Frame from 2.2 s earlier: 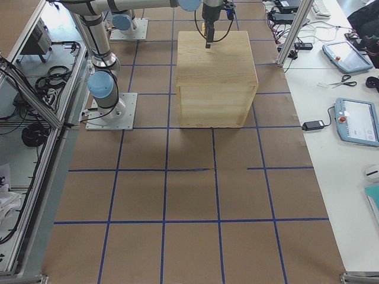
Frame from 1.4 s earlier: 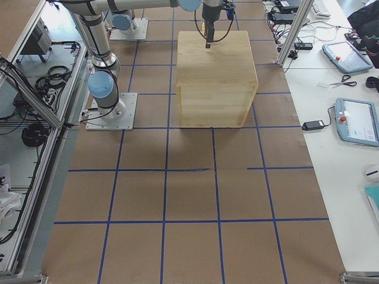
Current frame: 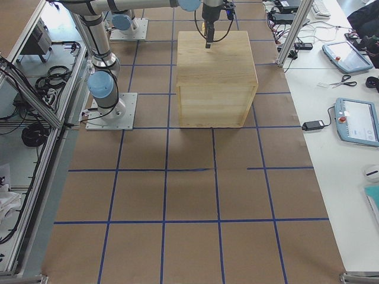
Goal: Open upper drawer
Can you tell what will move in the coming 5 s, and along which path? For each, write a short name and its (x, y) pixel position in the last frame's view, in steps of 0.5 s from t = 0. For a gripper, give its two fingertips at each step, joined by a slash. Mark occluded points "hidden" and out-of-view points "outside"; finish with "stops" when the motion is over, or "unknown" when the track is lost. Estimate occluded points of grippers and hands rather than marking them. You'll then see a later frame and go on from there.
robot's left gripper: outside outside/(213, 0) (212, 7)/(218, 11) (211, 21)/(219, 24) (210, 31)/(218, 34) (208, 35)/(215, 39) (207, 39)/(214, 43) (206, 40)/(214, 44) (208, 40)/(215, 45) (210, 37)/(216, 42) (211, 34)/(218, 39)

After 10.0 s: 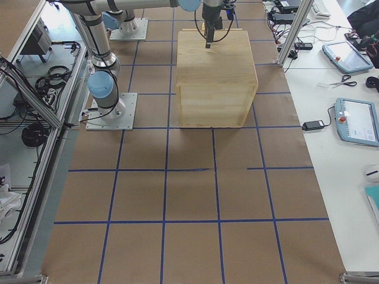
wooden upper drawer: (214, 54) (214, 52) (213, 51) (213, 49) (213, 48) (213, 48) (213, 48) (213, 48) stops
robot's left gripper: (210, 33)/(218, 38) (211, 32)/(219, 37) (212, 31)/(219, 37) (214, 30)/(220, 35) (215, 26)/(222, 31) (215, 23)/(222, 29) (212, 24)/(219, 29) (210, 27)/(218, 32) stops

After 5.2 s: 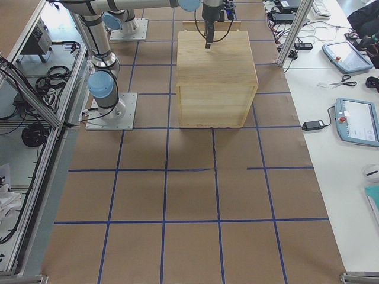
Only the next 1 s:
robot's left gripper: (213, 26)/(220, 32) (211, 21)/(218, 27) outside/(220, 5)

